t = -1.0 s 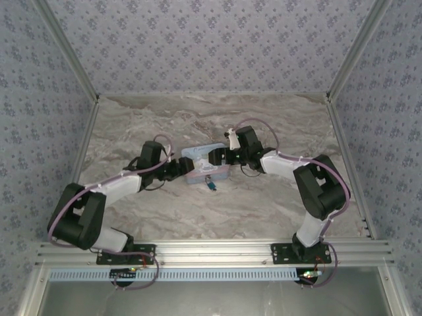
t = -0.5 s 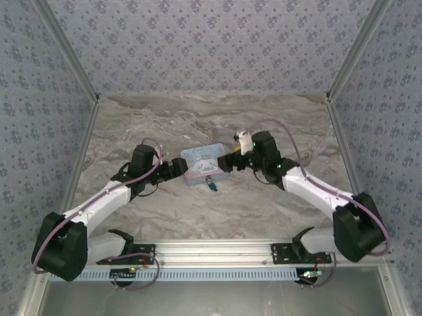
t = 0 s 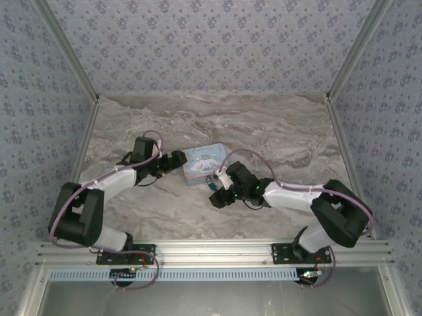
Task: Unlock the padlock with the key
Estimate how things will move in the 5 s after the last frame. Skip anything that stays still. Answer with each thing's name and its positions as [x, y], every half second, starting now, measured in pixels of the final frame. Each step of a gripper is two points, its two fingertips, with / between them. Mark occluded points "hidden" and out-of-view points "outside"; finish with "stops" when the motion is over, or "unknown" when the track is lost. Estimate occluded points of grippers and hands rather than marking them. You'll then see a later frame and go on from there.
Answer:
light blue cartoon tin box: [206, 164] [206, 164] [206, 164] [207, 163] [209, 162] [212, 160] [213, 160] [215, 162] [213, 163] [211, 161] [211, 160]
small teal padlock with key: [212, 186] [212, 185] [212, 185] [212, 185] hidden hidden hidden hidden hidden [231, 169] [231, 165]
robot's left gripper: [171, 169]/[186, 160] [176, 168]/[189, 160] [176, 168]/[189, 160] [176, 168]/[189, 160] [170, 174]/[184, 166] [170, 160]/[187, 154] [179, 159]/[197, 157] [180, 166]/[198, 164] [179, 171]/[197, 170] stops
robot's right gripper: [212, 198]/[223, 188] [211, 192]/[221, 185] [210, 188]/[215, 184] [211, 186]/[213, 185] [222, 180]/[223, 180] [226, 178]/[227, 178] [227, 178]/[228, 178] [230, 177]/[231, 177] [232, 174]/[233, 174] [232, 171]/[232, 171] [230, 164]/[231, 164]

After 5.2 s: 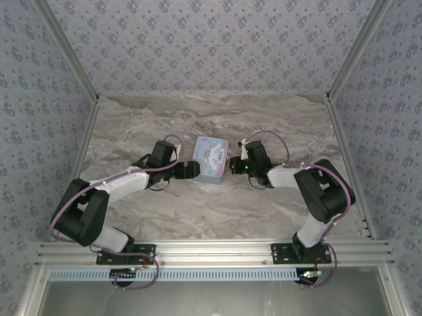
light blue cartoon tin box: [210, 160] [209, 160] [207, 155] [205, 151] stops
small teal padlock with key: [231, 163] [237, 162] [230, 182] [224, 198] [220, 198] stops
robot's left gripper: [180, 171]/[197, 170] [174, 171]/[192, 169] [167, 163]/[184, 160] [162, 150]/[181, 147] [146, 142]/[167, 138] [133, 150]/[156, 146] [116, 163]/[141, 157] [109, 168]/[133, 161] [118, 166]/[142, 164] [123, 157]/[146, 158] [127, 156]/[148, 157]
robot's right gripper: [231, 162]/[231, 162] [238, 161]/[238, 161] [235, 181]/[235, 181] [223, 199]/[224, 199] [219, 198]/[223, 198] [227, 187]/[235, 187] [268, 152]/[287, 159] [294, 152]/[316, 159] [288, 155]/[311, 159] [280, 150]/[302, 151] [280, 150]/[303, 151]

